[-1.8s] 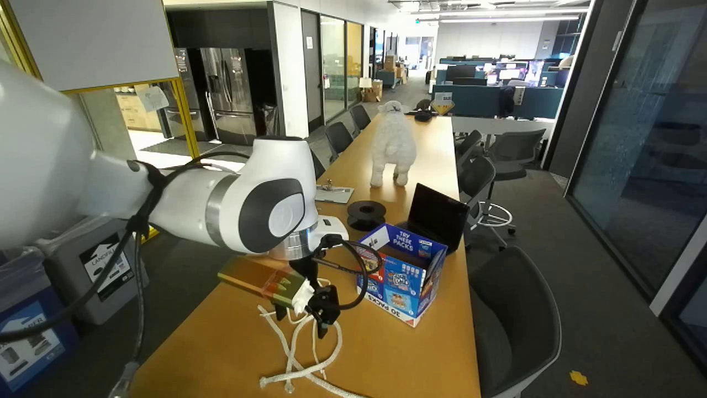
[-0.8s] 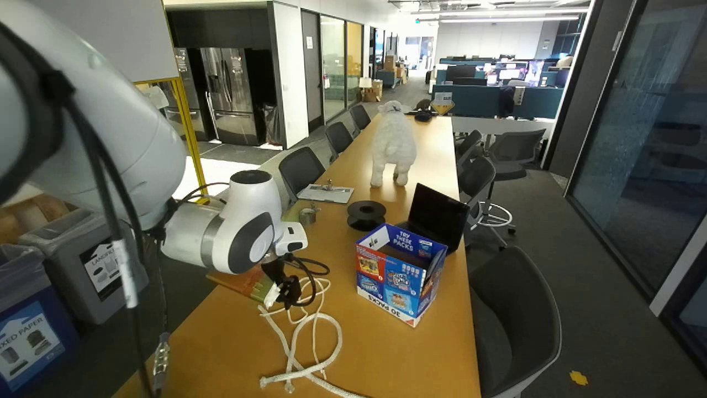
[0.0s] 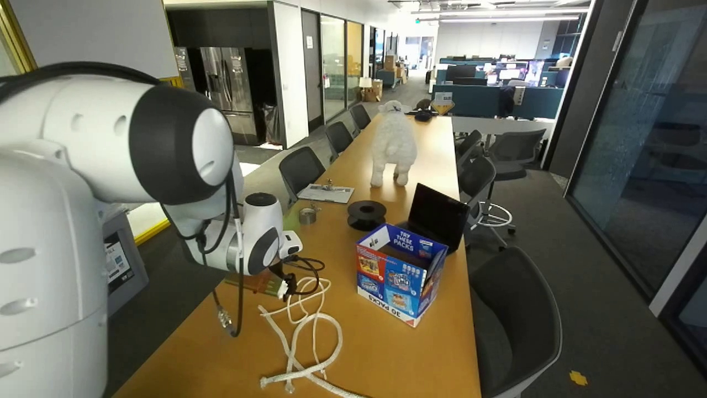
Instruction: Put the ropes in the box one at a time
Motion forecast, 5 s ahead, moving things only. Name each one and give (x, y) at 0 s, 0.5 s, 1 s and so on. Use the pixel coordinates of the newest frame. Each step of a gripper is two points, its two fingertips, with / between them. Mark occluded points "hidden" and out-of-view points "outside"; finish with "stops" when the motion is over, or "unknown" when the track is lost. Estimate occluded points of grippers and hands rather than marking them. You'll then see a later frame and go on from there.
thin white rope: (306, 312) (306, 312) (306, 312) (306, 312) (306, 312) (306, 311) (311, 310) (323, 309) (336, 304) (356, 271) (380, 215)
gripper: (285, 298)/(257, 291) (292, 303)/(266, 298) (306, 303)/(281, 302) (311, 304)/(287, 303) (313, 302)/(289, 300) (312, 303)/(292, 302) (307, 301)/(301, 301) (310, 301)/(309, 301) (345, 280)/(344, 280) (364, 239)/(363, 239) (389, 184)/(388, 185)

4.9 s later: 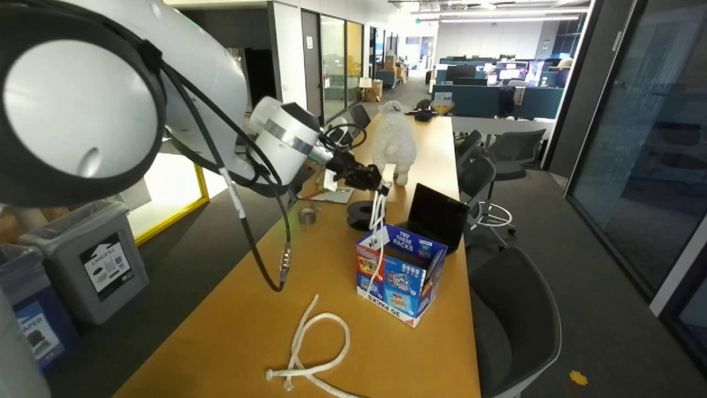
thin white rope: (379, 217) (387, 203) (395, 190) (403, 176) (408, 161) (413, 146) (413, 138) (399, 150) (383, 168) (372, 186) (368, 198)
gripper: (386, 192)/(386, 193) (400, 146)/(399, 146) (402, 146)/(402, 146) (404, 143)/(404, 143) (408, 141)/(408, 140) (415, 114)/(415, 113) (411, 108)/(411, 107) (396, 123)/(396, 122) (379, 147)/(379, 146) (368, 169)/(368, 168) (363, 185)/(364, 184)

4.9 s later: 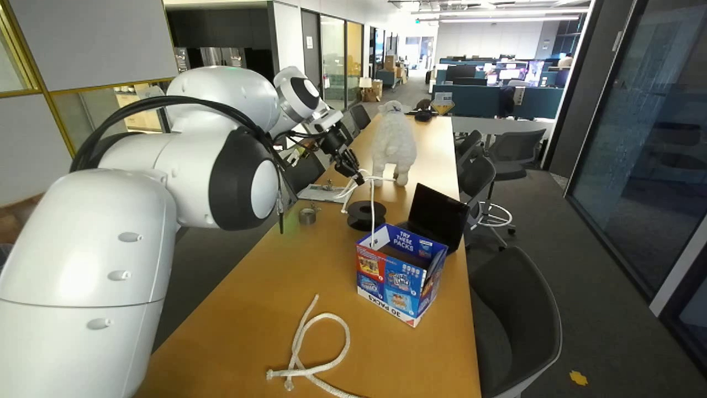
thin white rope: (368, 198) (368, 197) (377, 220) (389, 248) (398, 272) (395, 258) (397, 230) (395, 223) (395, 221) hidden hidden
gripper: (364, 182)/(364, 182) (361, 183)/(361, 182) (368, 196)/(368, 195) (392, 261)/(392, 260) (397, 276)/(397, 275) (390, 257)/(391, 256) (392, 226)/(393, 225) (388, 218)/(388, 217) (388, 215)/(388, 214) (393, 220)/(394, 218) (387, 232)/(392, 220)

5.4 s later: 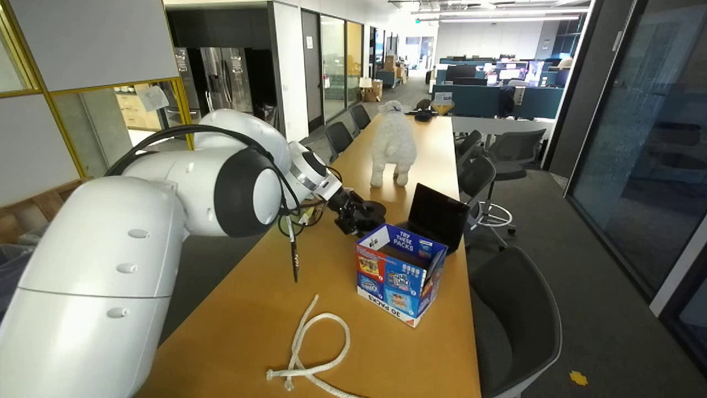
thick white rope with frayed ends: (313, 350) (313, 350) (313, 350) (313, 350) (313, 350) (313, 350) (313, 350) (313, 350) (313, 350) (313, 348) (323, 330)
gripper: (364, 235)/(370, 217) (337, 236)/(339, 219) (314, 286)/(312, 266) (285, 345)/(281, 322) (281, 370)/(274, 346) (285, 385)/(276, 361) (297, 380)/(285, 357) (300, 379)/(288, 355) (299, 380)/(288, 358) (295, 372)/(290, 362) (300, 363)/(298, 360)

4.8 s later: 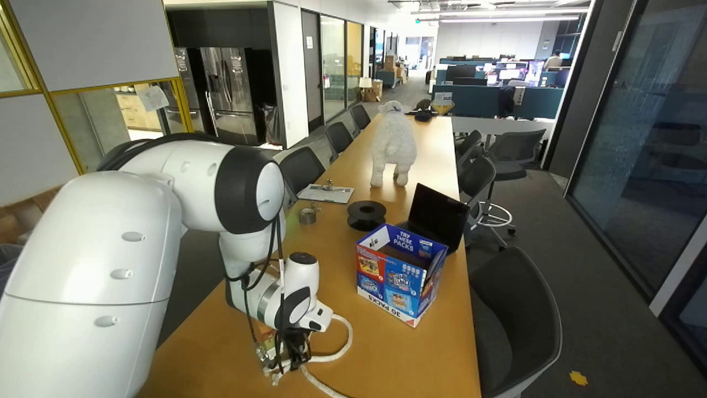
thick white rope with frayed ends: (313, 347) (339, 305) (364, 262) (368, 238) (368, 216) (369, 221) (374, 229) (381, 234) (385, 238) hidden hidden
gripper: (294, 368)/(293, 365) (316, 336)/(315, 333) (353, 264)/(352, 262) (367, 194)/(365, 192) (360, 202)/(358, 200) (360, 223)/(359, 221) (363, 229)/(362, 227) (371, 234)/(370, 232) (376, 236)/(375, 234) (377, 237)/(371, 228) (351, 233)/(339, 224)

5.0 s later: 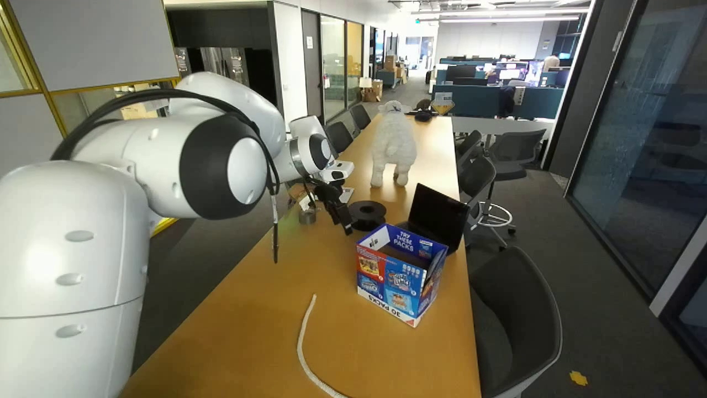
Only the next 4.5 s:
gripper: (351, 233)/(339, 224) (327, 260)/(315, 253) (283, 304)/(280, 290) (263, 323)/(276, 304) (269, 341)/(290, 320) (277, 350)/(301, 327) (279, 378)/(301, 351) (293, 394)/(312, 366) (304, 397)/(320, 369) (308, 397)/(325, 369)

